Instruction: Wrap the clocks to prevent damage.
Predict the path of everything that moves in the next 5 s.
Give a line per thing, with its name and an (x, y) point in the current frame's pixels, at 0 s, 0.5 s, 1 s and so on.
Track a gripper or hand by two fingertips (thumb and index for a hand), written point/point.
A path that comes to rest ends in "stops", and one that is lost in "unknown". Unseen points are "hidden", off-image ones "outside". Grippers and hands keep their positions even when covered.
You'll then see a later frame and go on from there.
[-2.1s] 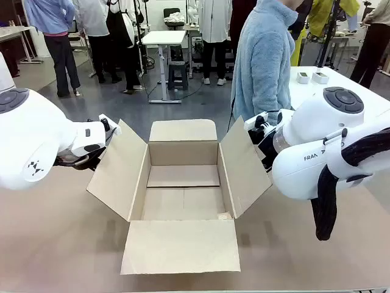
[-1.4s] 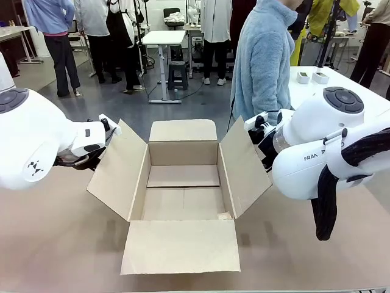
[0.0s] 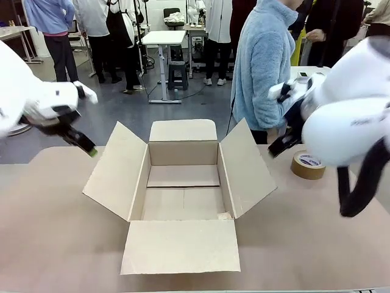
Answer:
hand on the left: (279, 145)/(276, 151) (280, 146)/(277, 152) (281, 146)/(277, 152) (281, 145)/(278, 151) (281, 143)/(277, 149) (278, 141)/(274, 147) (276, 140)/(272, 144) (277, 140)/(273, 145) (278, 142)/(274, 147) (277, 143)/(273, 149) (282, 144)/(279, 150)
hand on the right: outside outside outside outside outside (306, 69)/(313, 66) (316, 77)/(327, 73) (321, 79)/(331, 76) (331, 83)/(342, 81) (336, 89)/(347, 87) (325, 81)/(334, 78)
robot's left gripper: (92, 152)/(73, 140) (65, 105)/(47, 94) (61, 101)/(44, 91) (62, 97)/(45, 86) (73, 78)/(63, 68) (67, 102)/(65, 96) (57, 104)/(55, 99) (57, 106)/(56, 101) (56, 109)/(57, 104) (61, 110)/(61, 108) (62, 110)/(62, 109)
robot's right gripper: (297, 139)/(273, 152) (325, 92)/(296, 107) (325, 89)/(296, 105) (324, 80)/(297, 97) (318, 58)/(306, 71) (319, 94)/(313, 97) (318, 95)/(310, 103) (319, 97)/(311, 105) (317, 96)/(311, 104) (309, 103)/(308, 105) (309, 105)/(309, 107)

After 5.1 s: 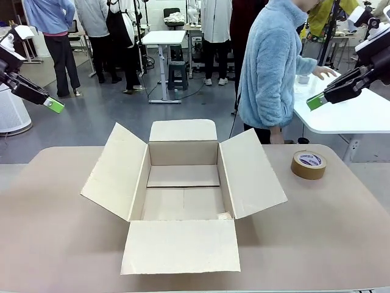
small white clock: (303, 78) (303, 78) hidden hidden hidden hidden hidden hidden (325, 93) stops
hand on the right: (323, 79)/(331, 76) (300, 74)/(311, 71) outside outside outside outside outside outside outside outside outside
robot's left gripper: (62, 110)/(62, 109) (62, 110)/(62, 110) (73, 105)/(73, 105) (104, 136)/(104, 136) (106, 150)/(106, 150) (109, 148)/(109, 148) (124, 168)/(123, 168) (114, 179)/(114, 179) (110, 188)/(110, 188) (114, 190)/(114, 190) (114, 191)/(114, 191)
robot's right gripper: (310, 106)/(309, 107) (310, 107)/(310, 107) (285, 112)/(285, 113) (250, 149)/(249, 149) (249, 150)/(249, 150) (249, 155)/(249, 155) (253, 172)/(252, 172) (260, 182)/(260, 182) (258, 190)/(258, 190) stops

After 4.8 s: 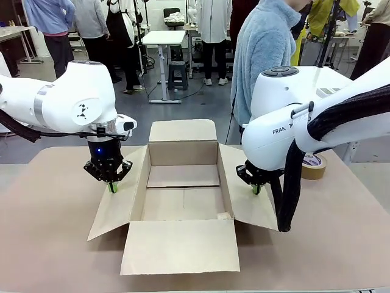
clear bubble wrap: (326, 96) (326, 95) (326, 94) (327, 94) (327, 93) (327, 93) (325, 93) (324, 93) (324, 92) stops
hand on the left: outside outside outside outside (335, 94)/(341, 96) outside outside outside outside (343, 85)/(349, 83) (335, 90)/(341, 89)
hand on the right: outside outside outside outside (311, 82)/(316, 81) (320, 78)/(325, 76) outside outside outside (314, 74)/(319, 71) (308, 79)/(312, 76)

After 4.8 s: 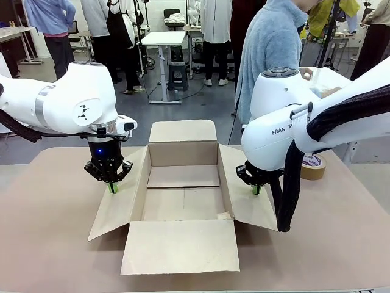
hand on the left: (335, 90)/(341, 89) outside outside outside outside outside (334, 83)/(339, 79) (323, 81)/(327, 78) (321, 85)/(325, 84) (324, 91)/(329, 92) (326, 91)/(331, 92)
hand on the right: (308, 79)/(311, 75) (308, 79)/(313, 76) (310, 79)/(317, 79) (316, 87)/(323, 87) (317, 92)/(323, 92) outside outside outside outside outside outside

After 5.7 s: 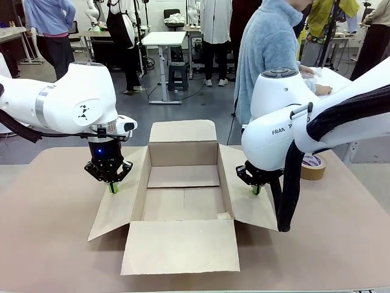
clear bubble wrap: (321, 85) (321, 87) (319, 91) (316, 91) (312, 92) (311, 93) (311, 93) (311, 93) hidden hidden (236, 109)
hand on the left: (328, 89)/(332, 89) (325, 87)/(330, 89) (322, 92)/(327, 96) (322, 95)/(328, 97) (322, 96)/(327, 98) (321, 96)/(326, 98) (321, 96)/(326, 98) (320, 96)/(325, 98) (317, 94)/(323, 98) (273, 95)/(279, 100) (231, 96)/(229, 106)
hand on the right: (307, 73)/(314, 74) (317, 81)/(326, 79) (319, 89)/(328, 92) (312, 85)/(318, 84) (308, 86)/(313, 85) outside outside outside outside outside (242, 94)/(250, 104)

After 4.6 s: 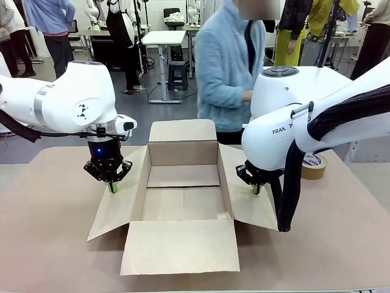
clear bubble wrap: hidden (236, 109) (216, 101) (196, 93) (182, 176) (182, 184) stops
hand on the left: (263, 96)/(268, 101) (224, 96)/(219, 107) (202, 90)/(196, 103) (180, 85)/(172, 100) (174, 154)/(157, 170) (167, 146)/(155, 160) (151, 128)/(146, 137) (144, 146)/(141, 153) outside outside outside
hand on the right: outside (242, 94)/(250, 104) (232, 94)/(235, 106) (223, 94)/(220, 107) (198, 153)/(210, 169) (204, 145)/(213, 158) (216, 129)/(222, 137) (220, 146)/(224, 152) outside outside outside
robot's left gripper: (114, 191)/(114, 191) (114, 191)/(114, 191) (114, 191)/(114, 191) (114, 191)/(114, 191) (114, 191)/(114, 191) (114, 191)/(114, 191) (114, 191)/(114, 191) (114, 191)/(114, 191) (114, 191)/(114, 191) (99, 165)/(99, 165) (67, 154)/(67, 154)
robot's right gripper: (256, 191)/(256, 191) (256, 191)/(256, 191) (256, 191)/(256, 191) (256, 191)/(256, 191) (256, 191)/(256, 191) (256, 191)/(256, 191) (256, 191)/(256, 191) (256, 191)/(256, 191) (256, 191)/(256, 191) (257, 165)/(257, 165) (272, 142)/(272, 142)

